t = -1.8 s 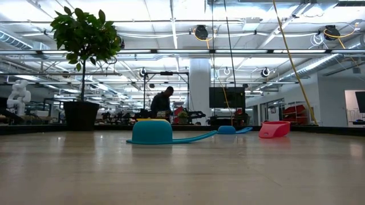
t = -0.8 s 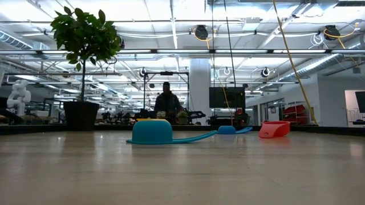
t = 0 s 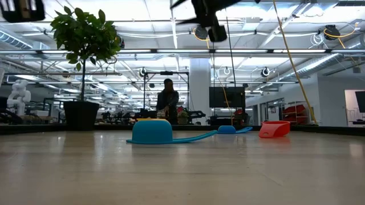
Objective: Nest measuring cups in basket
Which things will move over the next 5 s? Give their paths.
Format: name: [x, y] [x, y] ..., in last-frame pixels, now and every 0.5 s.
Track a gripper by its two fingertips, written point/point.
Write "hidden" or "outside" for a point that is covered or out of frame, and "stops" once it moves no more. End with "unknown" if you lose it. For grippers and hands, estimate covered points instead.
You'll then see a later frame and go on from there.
yellow measuring cup: [151, 126] [151, 126] [151, 126] [151, 126] [151, 126] [157, 124] [154, 82] [154, 37] [151, 22] [148, 14] [145, 7]
robot's left gripper: outside [109, 21]/[110, 19] [117, 22]/[117, 19] [112, 20]/[112, 17] [92, 19]/[92, 17] [75, 16]/[75, 14] [73, 19]/[73, 17] [52, 32]/[52, 30] [36, 39]/[36, 38] [26, 38]/[26, 36] [39, 41]/[39, 40]
robot's right gripper: [170, 7]/[176, 21] [154, 43]/[163, 62] [151, 91]/[163, 110] [161, 113]/[175, 127] [148, 121]/[163, 139] [147, 126]/[151, 131] [135, 75]/[135, 75] [132, 17]/[132, 18] outside outside outside

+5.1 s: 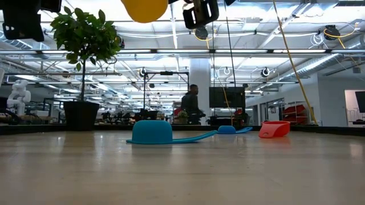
yellow measuring cup: [144, 5] [149, 8] [150, 8] [146, 5] [142, 2] [139, 1] [139, 1] [139, 1] [140, 1] [142, 1] [134, 2]
robot's left gripper: [41, 41]/[41, 39] [68, 23]/[70, 17] [101, 2]/outside outside outside outside outside outside outside outside outside

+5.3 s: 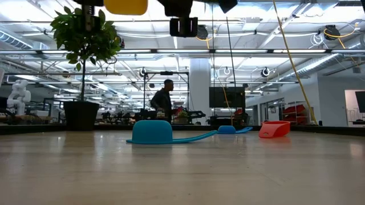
yellow measuring cup: [126, 3] [109, 4] [98, 4] hidden hidden hidden hidden hidden hidden hidden hidden
robot's right gripper: outside outside outside/[157, 5] outside/[157, 7] outside/[154, 8] outside/[149, 0] outside outside outside outside outside

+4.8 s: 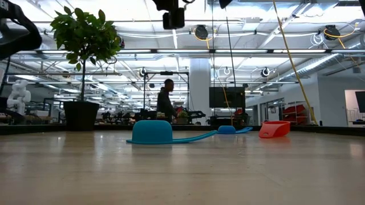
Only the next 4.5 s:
white plastic basket: [1, 77] [1, 77] [1, 77] [1, 77] [1, 77] [1, 77] [8, 89] [20, 109] [33, 108] [38, 109]
robot's left gripper: outside outside outside outside outside outside outside outside outside [16, 95]/[15, 95]

